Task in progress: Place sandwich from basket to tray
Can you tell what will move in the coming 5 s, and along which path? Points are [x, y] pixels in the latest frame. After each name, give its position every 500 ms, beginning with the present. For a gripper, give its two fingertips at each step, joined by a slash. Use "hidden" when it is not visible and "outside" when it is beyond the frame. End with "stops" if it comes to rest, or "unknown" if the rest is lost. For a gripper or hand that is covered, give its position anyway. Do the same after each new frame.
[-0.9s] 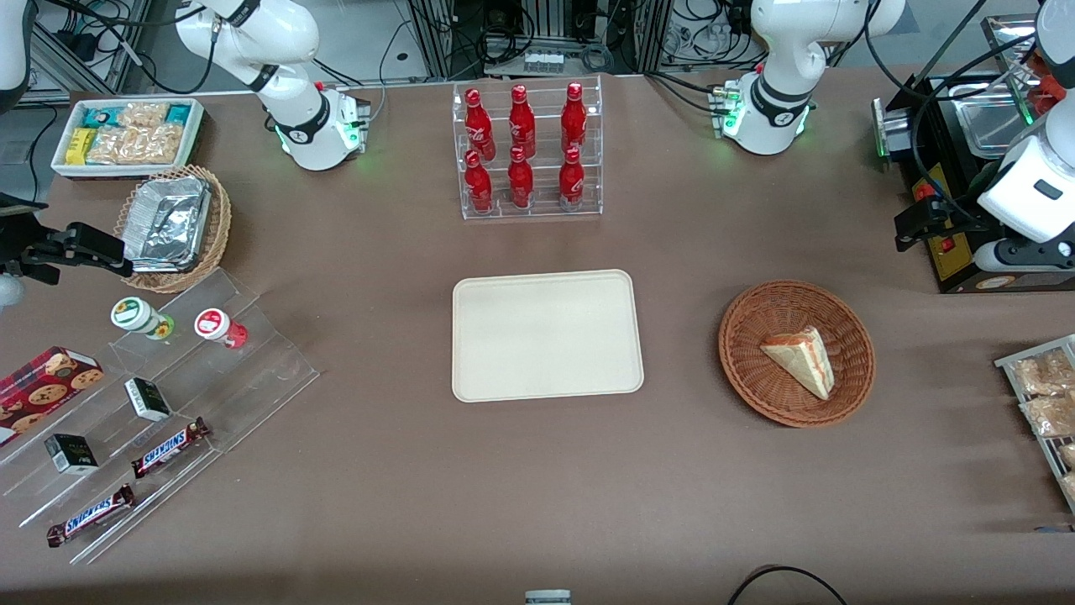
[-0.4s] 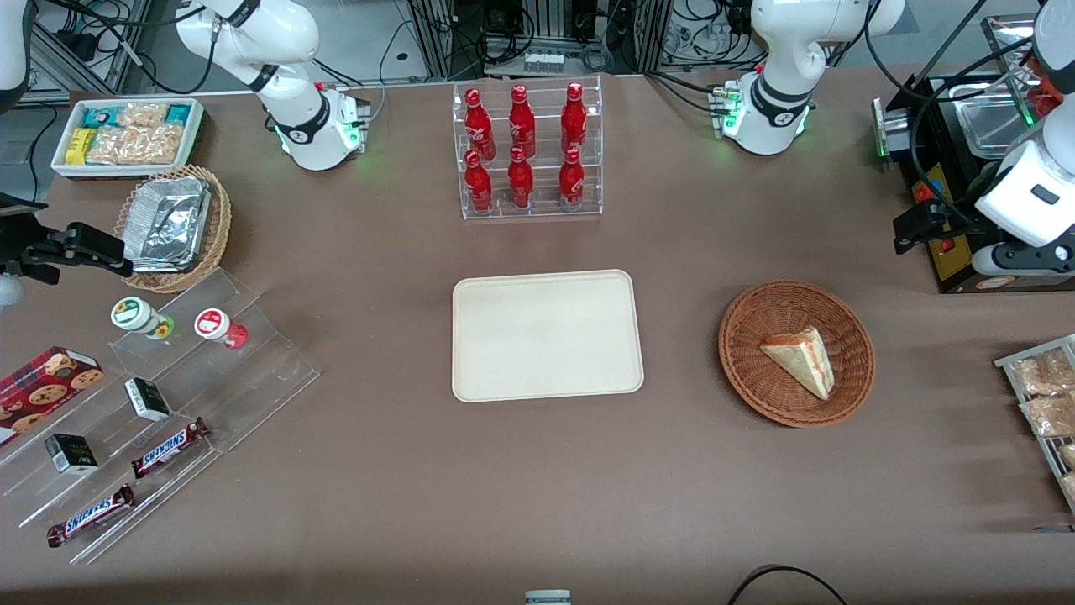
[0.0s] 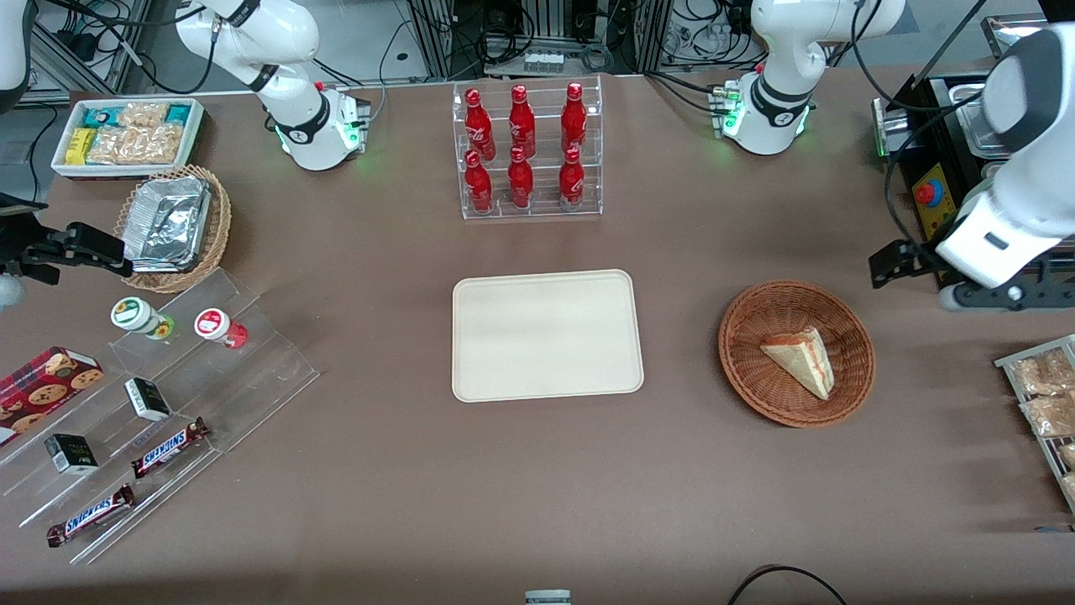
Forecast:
triangular sandwich: [801, 360] [801, 360] [801, 360] [801, 360] [801, 360] [801, 360] [796, 360] [734, 341] [661, 336] [588, 332] [558, 338]
gripper: [875, 285]/[939, 284] [841, 320]/[895, 312] [816, 349]/[856, 328] [797, 358]/[832, 334] [789, 357]/[823, 334] [795, 354]/[810, 344] [799, 346]/[805, 342] [737, 320]/[745, 318] [651, 305]/[660, 304] [574, 302]/[582, 301] [548, 311]/[555, 310]

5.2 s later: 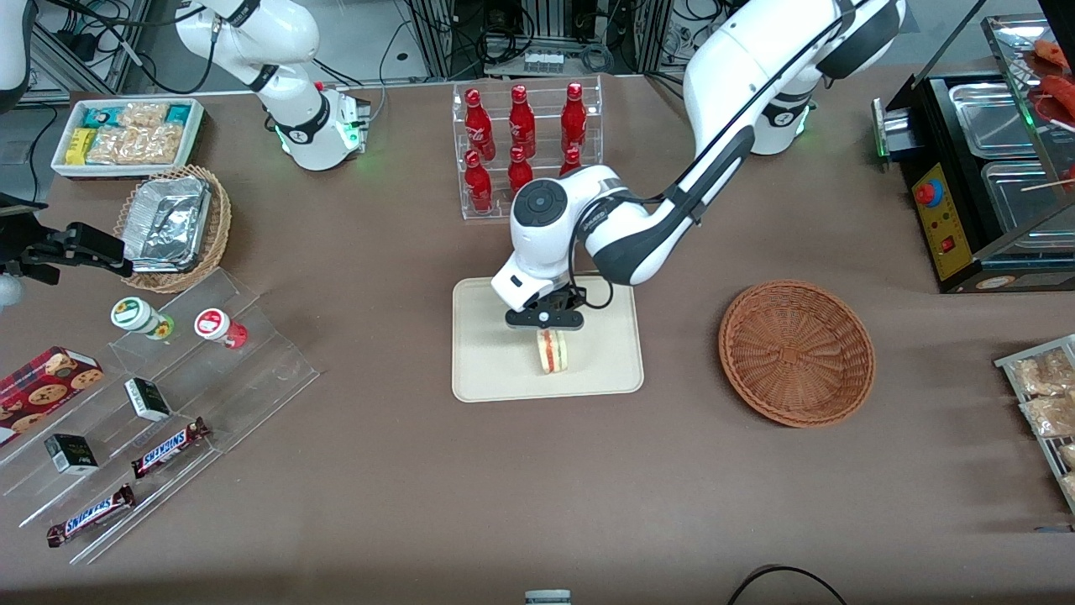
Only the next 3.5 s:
gripper: [546, 316]/[553, 316] [535, 321]/[542, 321] [523, 322]/[550, 323] [534, 323]/[584, 319] [609, 315]/[663, 302] [709, 300]/[770, 286] [782, 276]/[849, 266] [846, 241]/[914, 236]

